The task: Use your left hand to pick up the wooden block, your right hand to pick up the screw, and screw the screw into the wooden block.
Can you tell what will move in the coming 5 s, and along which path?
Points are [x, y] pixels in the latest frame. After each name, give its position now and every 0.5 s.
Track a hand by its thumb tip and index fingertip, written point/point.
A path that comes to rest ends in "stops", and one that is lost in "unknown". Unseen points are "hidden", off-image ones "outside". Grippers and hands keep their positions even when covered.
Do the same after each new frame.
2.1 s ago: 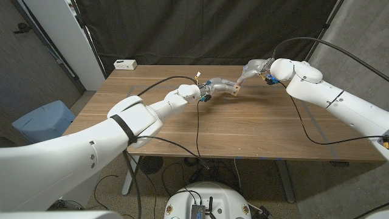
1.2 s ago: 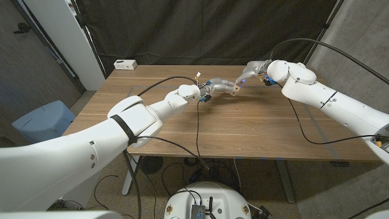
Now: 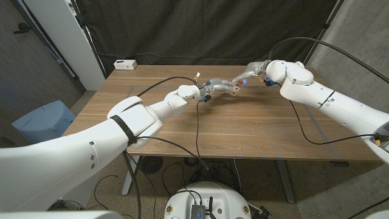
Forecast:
right hand: [233, 82]/[244, 83] [233, 80]/[245, 82] [235, 78]/[245, 78] [237, 77]/[244, 76] [238, 78]/[242, 75] [238, 79]/[241, 75] stops

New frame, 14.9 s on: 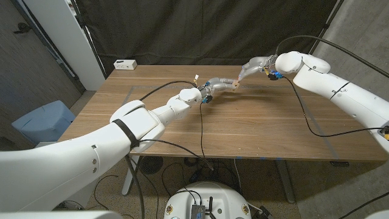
right hand: [238, 80]/[240, 77] [238, 80]/[240, 78] [236, 80]/[240, 79] [235, 81]/[239, 80] [234, 80]/[240, 80] [232, 80]/[240, 80] [231, 79]/[240, 79] [230, 77]/[240, 78] [230, 76]/[240, 78] [230, 76]/[240, 76] [232, 78]/[240, 74]

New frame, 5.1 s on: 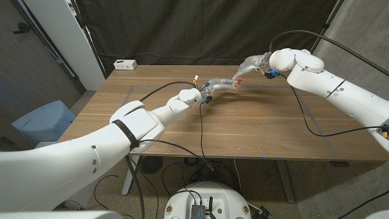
right hand: [233, 78]/[239, 74] [236, 80]/[240, 75] [239, 82]/[240, 76] [240, 83]/[240, 77] [239, 83]/[239, 77] [238, 83]/[238, 78] [237, 83]/[237, 79] [235, 84]/[237, 80] [233, 84]/[238, 81] [231, 82]/[238, 81] [230, 81]/[239, 82]

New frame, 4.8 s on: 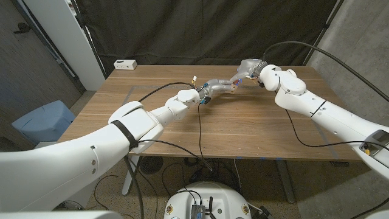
right hand: [230, 81]/[238, 82] [229, 81]/[239, 82] [230, 80]/[240, 80] [231, 78]/[241, 78] [232, 77]/[242, 77] [232, 78]/[241, 74] [233, 79]/[239, 72] [235, 82]/[238, 72] [236, 82]/[237, 73] [236, 84]/[236, 76] [236, 84]/[236, 77]

